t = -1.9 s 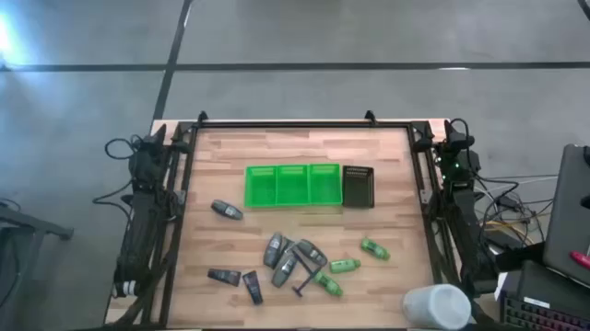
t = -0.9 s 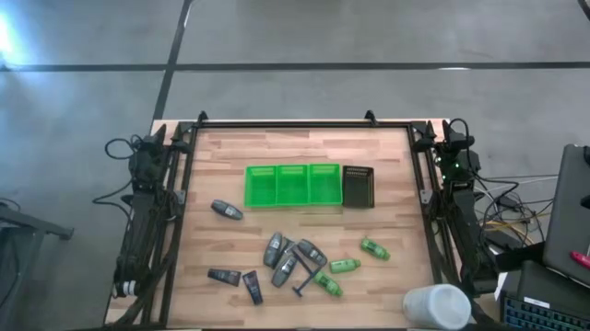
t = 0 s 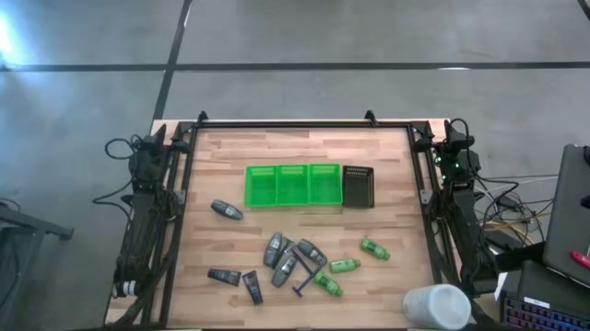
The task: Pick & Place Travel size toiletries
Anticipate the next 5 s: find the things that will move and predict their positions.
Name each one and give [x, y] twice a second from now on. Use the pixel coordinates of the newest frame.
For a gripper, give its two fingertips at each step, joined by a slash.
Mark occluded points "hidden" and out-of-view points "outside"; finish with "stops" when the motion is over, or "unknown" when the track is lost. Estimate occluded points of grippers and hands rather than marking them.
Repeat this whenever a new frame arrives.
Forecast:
robot's right gripper: [426, 122]/[443, 121] [425, 122]/[444, 121] [408, 129]/[417, 127] [396, 147]/[395, 144] [405, 147]/[401, 141] [379, 152]/[376, 145] [369, 201]/[366, 196] [364, 195]/[362, 193] [369, 235]/[376, 229] [378, 244]/[383, 228] [375, 258]/[380, 243]

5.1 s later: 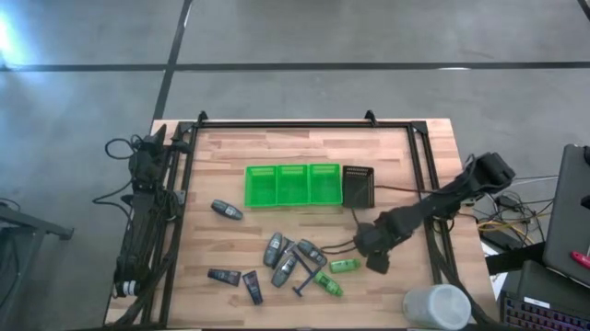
small green bottle: hidden [375, 249] [376, 248] [370, 222] [361, 189] [356, 191] stops
robot's left gripper: [167, 126]/[181, 126] [167, 126]/[181, 126] [167, 126]/[181, 126] [167, 126]/[181, 126] [167, 126]/[181, 126] [167, 126]/[181, 126] [183, 121]/[187, 121] [204, 132]/[210, 139] [233, 152]/[233, 157] [215, 191]/[216, 204] [221, 202]/[217, 221]
robot's right gripper: [375, 258]/[379, 242] [369, 251]/[376, 235] [370, 250]/[373, 239] [357, 217]/[364, 213] [353, 185]/[362, 183] [346, 182]/[359, 179] [342, 167]/[360, 163] [343, 167]/[359, 163] [342, 165]/[356, 162] stops

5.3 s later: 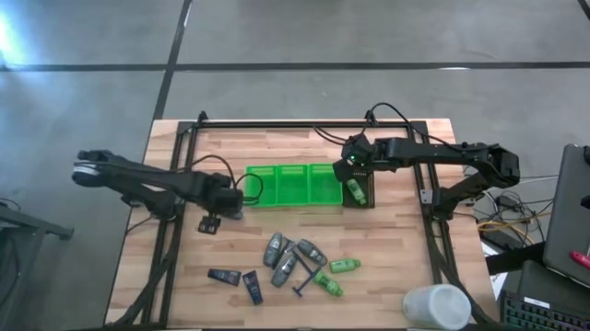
gray roll-on deodorant: [227, 210] [227, 210] [227, 210] [229, 203] [231, 195] [253, 188] [263, 185] stops
robot's left gripper: [223, 200]/[218, 218] [224, 199]/[216, 215] [222, 200]/[214, 216] [224, 204]/[219, 215] [224, 190]/[223, 203] [259, 185]/[268, 185] [262, 189]/[273, 188] [264, 188]/[279, 189] [253, 213]/[268, 222] [262, 229]/[279, 238] [272, 237]/[288, 245]

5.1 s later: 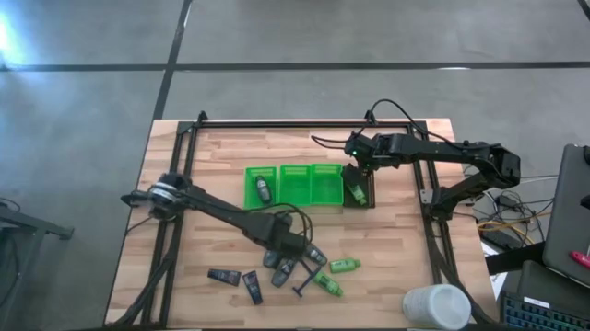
gray roll-on deodorant: [274, 252] [268, 251] [266, 236] [267, 214] hidden [256, 189] stops
robot's left gripper: [270, 239]/[286, 247] [262, 244]/[277, 252] [263, 241]/[274, 247] [261, 180]/[274, 181] [260, 178]/[273, 179] [270, 189]/[288, 193] [281, 258]/[299, 267] [274, 269]/[292, 280] [276, 268]/[286, 277] [261, 225]/[268, 228] [269, 253]/[281, 256]
robot's right gripper: [349, 169]/[361, 156] [348, 169]/[360, 156] [346, 168]/[358, 154] [346, 167]/[357, 154] [345, 167]/[358, 153] [349, 170]/[360, 156] [353, 181]/[364, 165] [355, 189]/[366, 173] stops

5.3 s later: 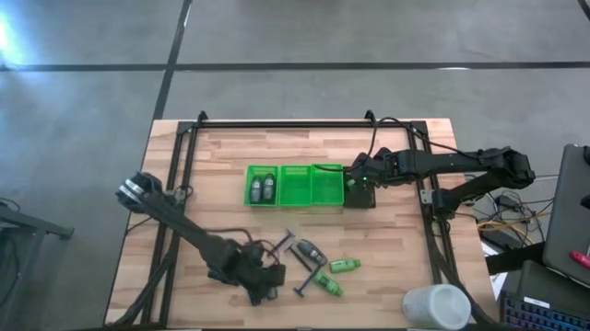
gray roll-on deodorant: [269, 282] [272, 270] [278, 268] hidden hidden hidden [271, 176] hidden hidden hidden [261, 185]
robot's left gripper: [257, 279]/[278, 279] [259, 284]/[280, 285] [263, 278]/[278, 281] [258, 250]/[270, 252] [253, 189]/[262, 197] [259, 162]/[252, 173] [268, 182]/[278, 187] [258, 191]/[270, 190] [261, 185]/[274, 186] [277, 214]/[272, 230] [265, 210]/[262, 225]
robot's right gripper: [354, 185]/[366, 169] [353, 185]/[366, 169] [353, 184]/[365, 170] [356, 187]/[368, 172] [355, 187]/[367, 173] [356, 183]/[368, 168] [356, 182]/[369, 170] [355, 181]/[369, 170] [355, 182]/[369, 170] [344, 203]/[355, 189] [329, 245]/[334, 226]

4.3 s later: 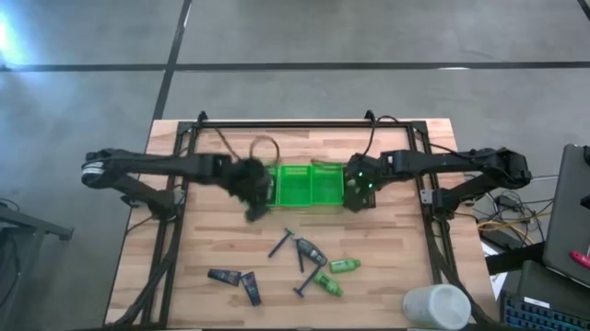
gray roll-on deodorant: [312, 252] [312, 252] [312, 252] [302, 248] [289, 243] [277, 238] [268, 221] [264, 211] [263, 193] [258, 186] [273, 187]
robot's left gripper: [267, 198]/[270, 211] [271, 214]/[267, 230] [260, 200]/[258, 216] [255, 200]/[253, 216] [260, 214]/[258, 229] [258, 228]/[250, 243] [268, 212]/[261, 226] [270, 207]/[265, 217] [266, 181]/[263, 193] [244, 175]/[254, 181] [263, 181]/[275, 183]
robot's right gripper: [343, 201]/[354, 188] [342, 228]/[349, 212] [319, 258]/[325, 238] [310, 262]/[317, 243] [304, 252]/[308, 242] [281, 257]/[286, 246] [266, 226]/[272, 217] [264, 220]/[270, 212] [281, 202]/[294, 189] [299, 188]/[317, 173] [309, 189]/[323, 170]

